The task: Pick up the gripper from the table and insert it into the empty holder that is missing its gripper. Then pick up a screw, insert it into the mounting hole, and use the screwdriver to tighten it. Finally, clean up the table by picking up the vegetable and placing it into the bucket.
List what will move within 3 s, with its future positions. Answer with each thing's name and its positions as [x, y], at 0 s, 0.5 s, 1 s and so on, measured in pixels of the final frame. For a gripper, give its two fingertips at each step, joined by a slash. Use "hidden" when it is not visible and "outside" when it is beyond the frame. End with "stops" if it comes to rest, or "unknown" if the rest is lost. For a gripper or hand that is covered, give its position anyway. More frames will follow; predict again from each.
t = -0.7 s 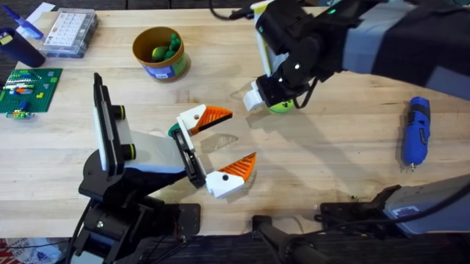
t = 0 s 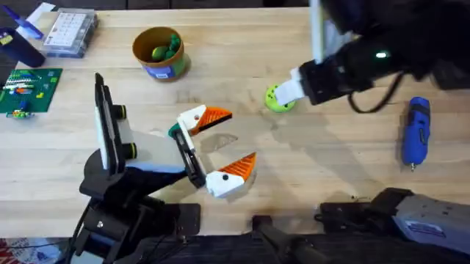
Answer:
right gripper: [279, 101]/[292, 81] [273, 103]/[284, 85] [267, 110]/[274, 94] [270, 108]/[277, 93] [274, 108]/[279, 93] [278, 107]/[282, 93] [280, 107]/[283, 92]

